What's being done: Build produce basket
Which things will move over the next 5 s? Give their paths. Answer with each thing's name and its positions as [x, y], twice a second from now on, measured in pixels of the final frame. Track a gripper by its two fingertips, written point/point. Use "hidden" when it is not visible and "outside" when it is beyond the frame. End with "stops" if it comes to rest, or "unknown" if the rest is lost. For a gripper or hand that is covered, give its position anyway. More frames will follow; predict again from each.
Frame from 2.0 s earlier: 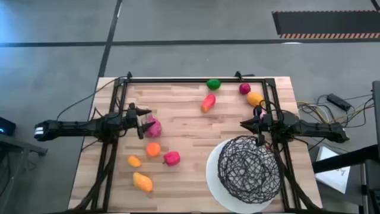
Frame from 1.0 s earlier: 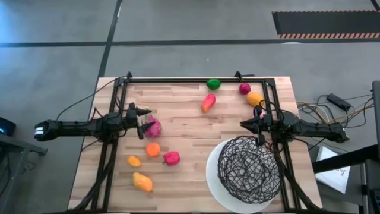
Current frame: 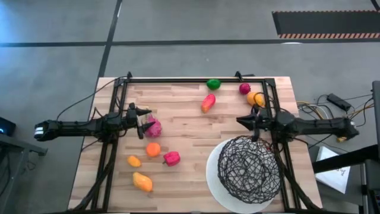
red-orange mango: [208, 103] [208, 103] hidden [212, 103] [216, 101] [234, 130] [250, 154] [252, 156] stops
robot's right gripper: [234, 121]/[234, 120] [208, 113]/[209, 108] [204, 111]/[200, 100] [212, 106]/[206, 97] [212, 103]/[211, 96] [225, 134]/[228, 126] [244, 157]/[249, 150] [245, 159]/[253, 150] [241, 138]/[250, 128] [246, 103]/[255, 94] [249, 100]/[259, 93]

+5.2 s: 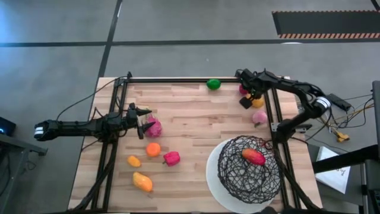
yellow oval mango: [255, 99] [248, 105] [243, 119] [243, 154] [240, 155] stops
robot's right gripper: [248, 101]/[257, 93] [246, 103]/[253, 96] [237, 124]/[243, 117] [241, 165]/[247, 157] [235, 161]/[243, 154] [231, 155]/[240, 147] [232, 114]/[241, 106] [237, 91]/[246, 85] [238, 89]/[247, 84] [237, 88]/[243, 83] [235, 110]/[241, 103]

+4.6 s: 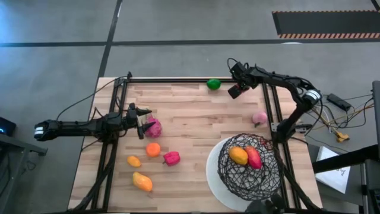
dark red round fruit: [244, 87] hidden hidden hidden hidden hidden hidden hidden hidden [261, 177] [261, 177]
robot's right gripper: [237, 88]/[244, 83] [234, 123]/[241, 115] [252, 172]/[258, 163] [263, 174]/[268, 165] [262, 176]/[269, 165] [260, 179]/[269, 168] [262, 181]/[267, 175] [259, 175]/[260, 174] [247, 160]/[247, 159] [248, 108]/[249, 107] [255, 108]/[264, 104]

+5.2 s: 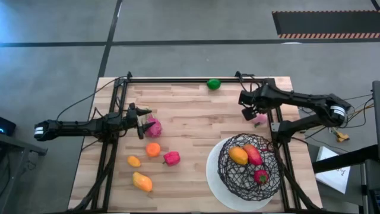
pale pink peach: [259, 118] [259, 118] [262, 119] [257, 114] hidden [249, 172] stops
robot's right gripper: [254, 112]/[265, 108] [251, 117]/[263, 112] [254, 119]/[263, 113] [249, 115]/[258, 109] [239, 164]/[241, 152] [243, 180]/[243, 167] [246, 181]/[247, 170] [246, 180]/[247, 167] [245, 179]/[247, 166] [245, 180]/[247, 165] [238, 177]/[241, 161]

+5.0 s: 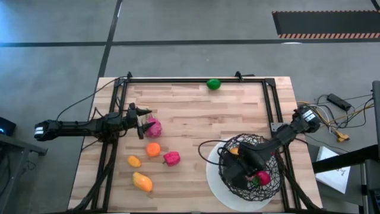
pink dragon fruit: [153, 127] [153, 127] [153, 127] [153, 127] [153, 127] [153, 127] [153, 127] [151, 126] [150, 123] [176, 127] [200, 143]
robot's left gripper: [152, 112]/[155, 122] [152, 112]/[156, 122] [152, 111]/[155, 121] [151, 106]/[154, 114] [154, 103]/[157, 110] [144, 104]/[154, 109] [141, 105]/[151, 107] [149, 108]/[155, 109] [161, 98]/[161, 98] [185, 110]/[185, 111] [233, 141]/[233, 141]
robot's right gripper: [237, 176]/[240, 161] [218, 185]/[223, 167] [211, 193]/[217, 175] [217, 197]/[222, 179] [218, 198]/[223, 180] [217, 199]/[223, 181] [218, 201]/[223, 183] [218, 201]/[224, 184] [228, 213]/[233, 194] outside/[255, 203] outside/[255, 202]

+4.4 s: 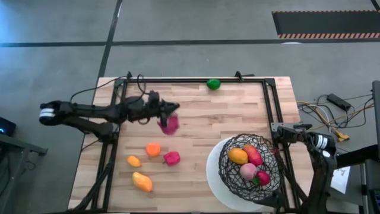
pink dragon fruit: [170, 123] [194, 139] [217, 155] [235, 168] stops
red bell pepper: [172, 159] [172, 159] [172, 159] [172, 159] [172, 159] [172, 159] [172, 159] [172, 159] [174, 157] [177, 156] [181, 159]
robot's left gripper: [178, 104]/[178, 104] [220, 130]/[220, 130] [249, 156]/[249, 156] [249, 157]/[248, 160] [231, 136]/[232, 144] [187, 156]/[189, 164] [159, 179]/[160, 187] [162, 166]/[166, 171] [167, 159]/[168, 161] [167, 153]/[171, 159] [172, 154]/[173, 157]
robot's right gripper: outside/[254, 203] outside/[255, 202] outside/[255, 202] outside/[256, 202] outside/[255, 202] outside/[245, 198] outside/[241, 195] stops

